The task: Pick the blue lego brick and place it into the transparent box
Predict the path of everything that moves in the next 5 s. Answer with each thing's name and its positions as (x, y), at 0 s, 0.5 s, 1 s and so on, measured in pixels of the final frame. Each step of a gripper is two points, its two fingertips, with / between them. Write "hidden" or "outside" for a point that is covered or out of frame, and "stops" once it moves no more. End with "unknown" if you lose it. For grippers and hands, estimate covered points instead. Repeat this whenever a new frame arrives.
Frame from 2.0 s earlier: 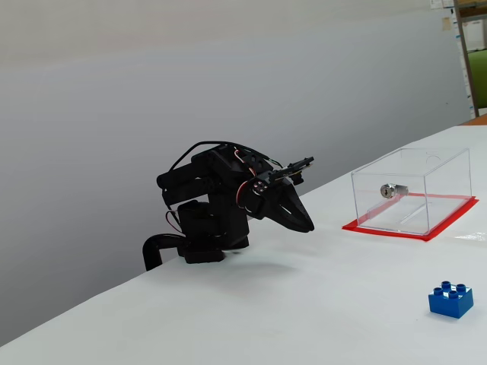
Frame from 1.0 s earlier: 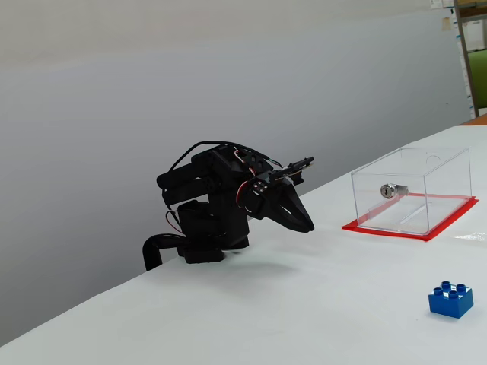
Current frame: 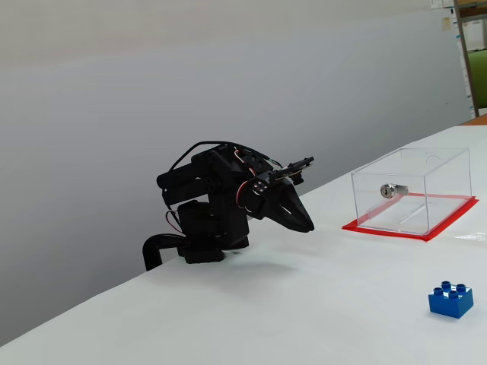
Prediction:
gripper: (307, 244)/(307, 244) (307, 244)/(307, 244) (307, 244)/(307, 244) (307, 244)/(307, 244) (307, 244)/(307, 244) (307, 244)/(307, 244) (312, 241)/(312, 241) (313, 232)/(313, 232) (301, 234)/(301, 234) (305, 223)/(305, 223) (330, 231)/(329, 231)

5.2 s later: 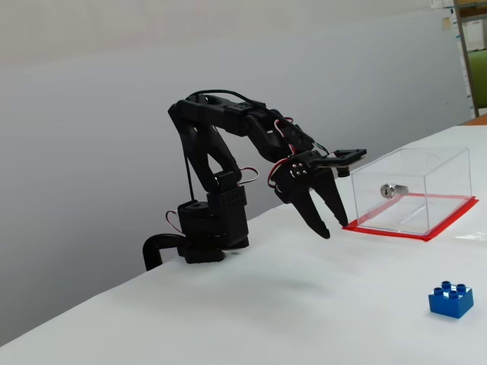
gripper: (343, 229)/(333, 234) (375, 237)/(357, 249) (408, 249)/(391, 262) (437, 264)/(421, 278) (457, 282)/(442, 297) (466, 284)/(451, 299) (465, 292)/(451, 308) (470, 297)/(456, 314) (469, 298)/(459, 310) (458, 305)/(448, 316) (458, 305)/(448, 316)

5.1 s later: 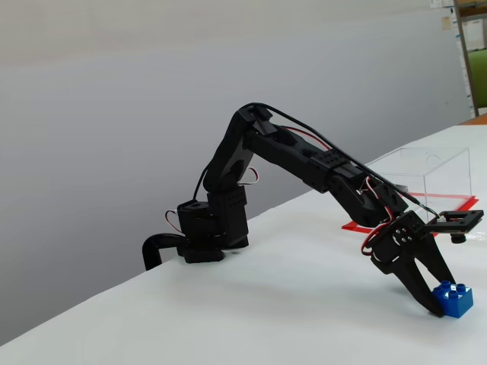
blue lego brick: (451, 300) (452, 299) (429, 247) (401, 189) (372, 131) (370, 103) (383, 108) (398, 122) (407, 165) (409, 207) (409, 207)
gripper: (458, 305)/(448, 316) (458, 305)/(450, 314) (448, 246)/(440, 254) (404, 200)/(396, 205) (374, 133)/(367, 137) (371, 104)/(368, 106) (378, 104)/(380, 105) (396, 121)/(401, 122) (403, 136)/(409, 137) (403, 136)/(413, 139) (406, 137)/(415, 140)

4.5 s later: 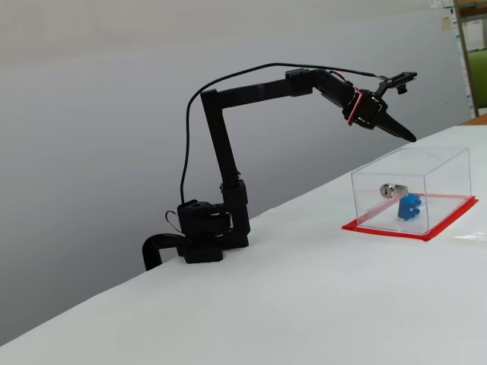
gripper: (403, 136)/(413, 139) (406, 137)/(415, 140) (408, 116)/(408, 116) (387, 95)/(387, 95) (334, 120)/(334, 120) (304, 163)/(304, 164) (308, 219)/(308, 219) (317, 224)/(317, 224) (307, 244)/(307, 244) stops

